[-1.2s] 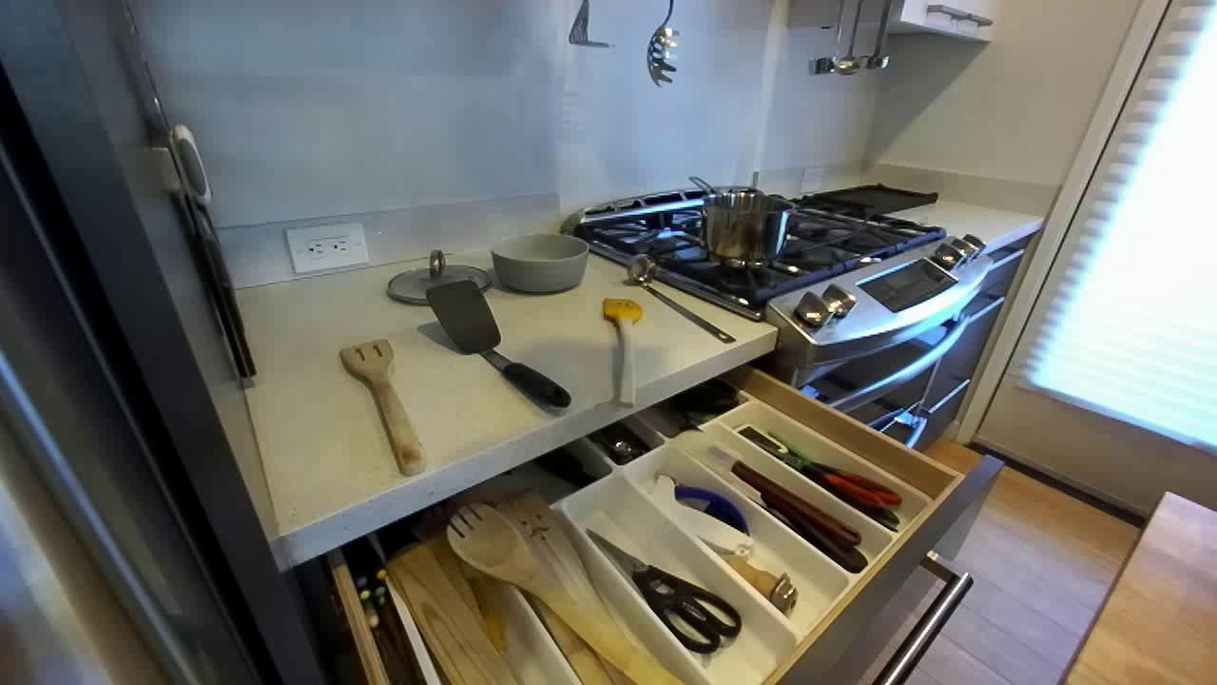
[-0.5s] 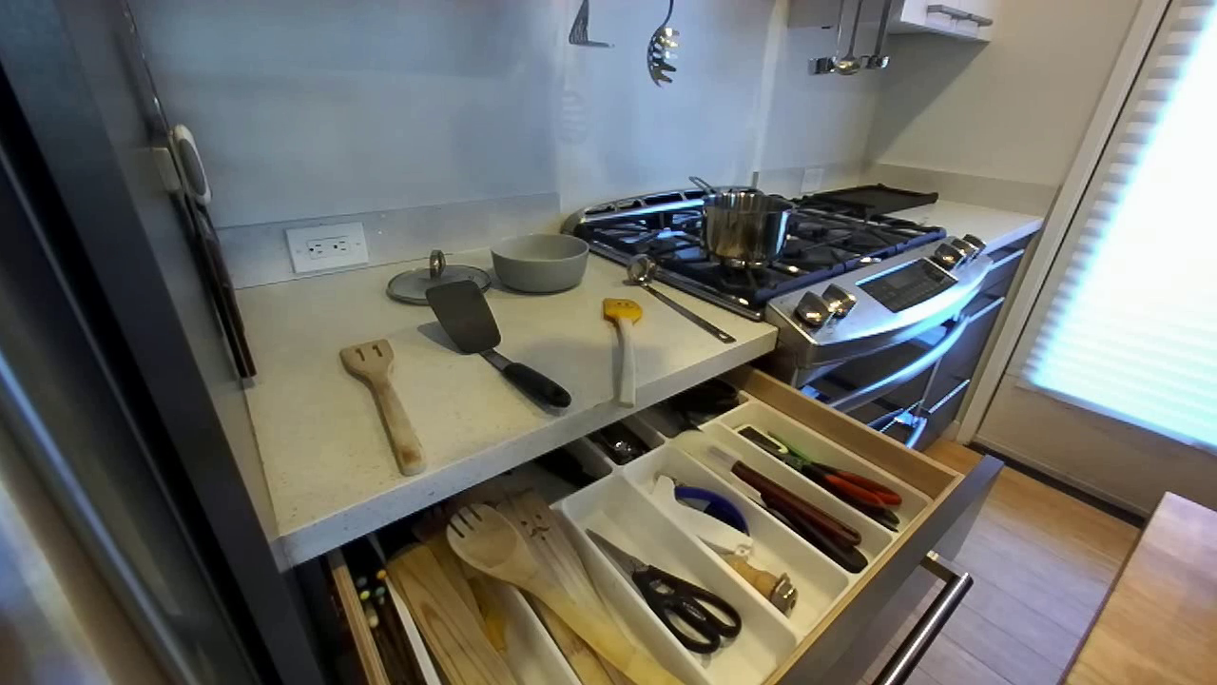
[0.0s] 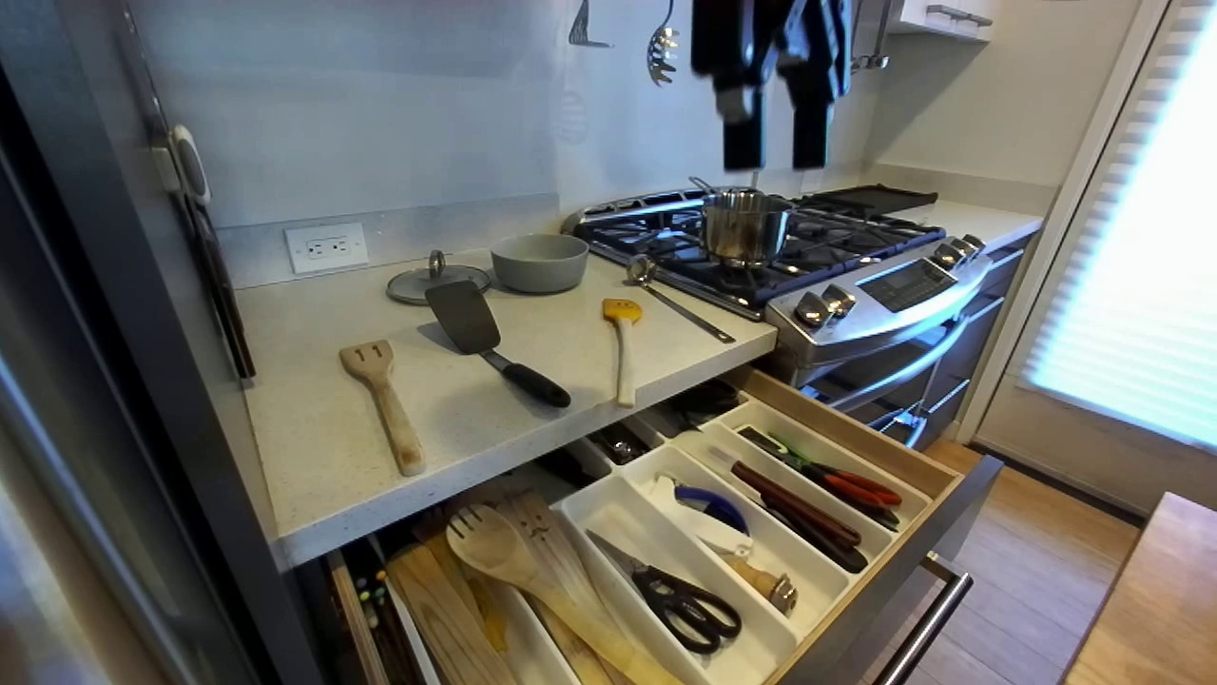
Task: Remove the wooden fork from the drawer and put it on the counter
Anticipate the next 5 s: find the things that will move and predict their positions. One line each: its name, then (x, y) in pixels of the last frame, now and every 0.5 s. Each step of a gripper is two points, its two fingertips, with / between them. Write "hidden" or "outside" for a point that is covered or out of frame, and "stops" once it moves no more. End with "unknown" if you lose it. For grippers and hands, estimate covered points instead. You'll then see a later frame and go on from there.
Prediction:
gripper: (809, 168)/(750, 172) (837, 384)/(793, 448) (774, 387)/(714, 447) (737, 487)/(671, 542) (723, 563)/(657, 618) (685, 536)/(621, 587) (618, 562)/(578, 601) (609, 603)/(566, 651) (602, 636)/(583, 658) (599, 633)/(583, 652) (602, 591)/(585, 605)

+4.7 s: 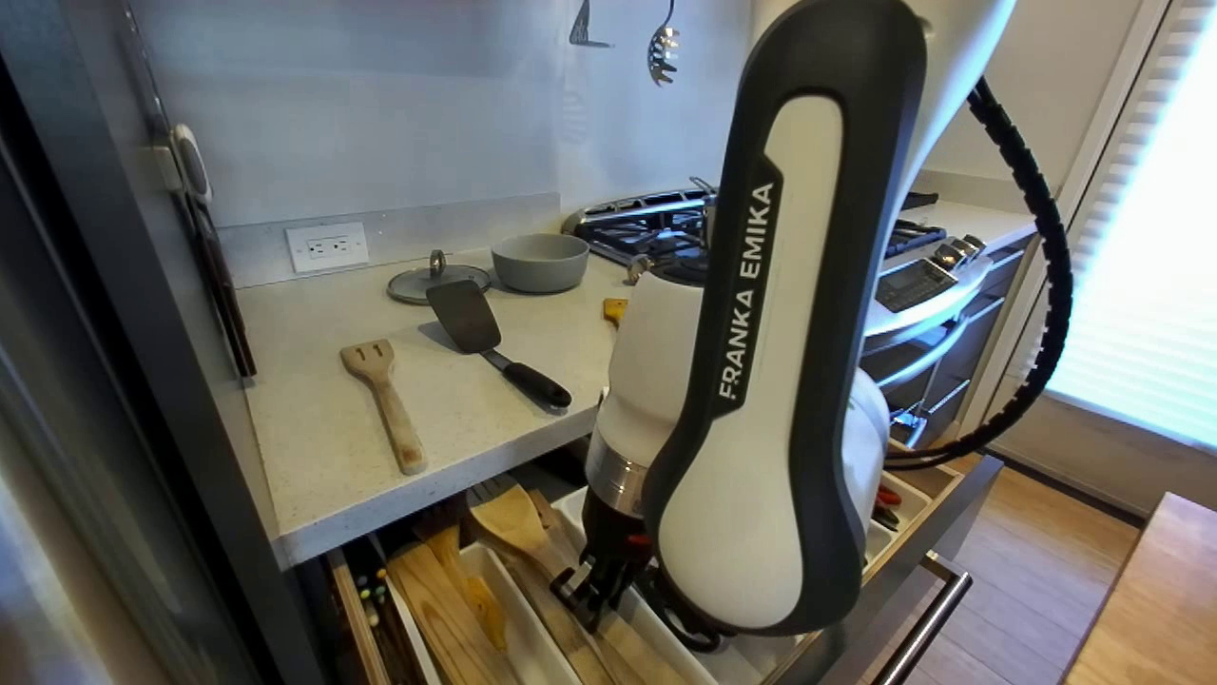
light wooden fork: (569, 580) (564, 580) (574, 579) (580, 565) (581, 542) (584, 508) (592, 430) (600, 352) (599, 288) (567, 302) (550, 332)
gripper: (602, 611)/(585, 627) (589, 601)/(569, 613) (586, 599)/(564, 604) (581, 641)/(556, 646) outside (605, 510)/(584, 510) (661, 377)/(643, 373) (662, 356)/(645, 351) (609, 312)/(593, 308) (589, 321)/(573, 319) (568, 350)/(549, 348)

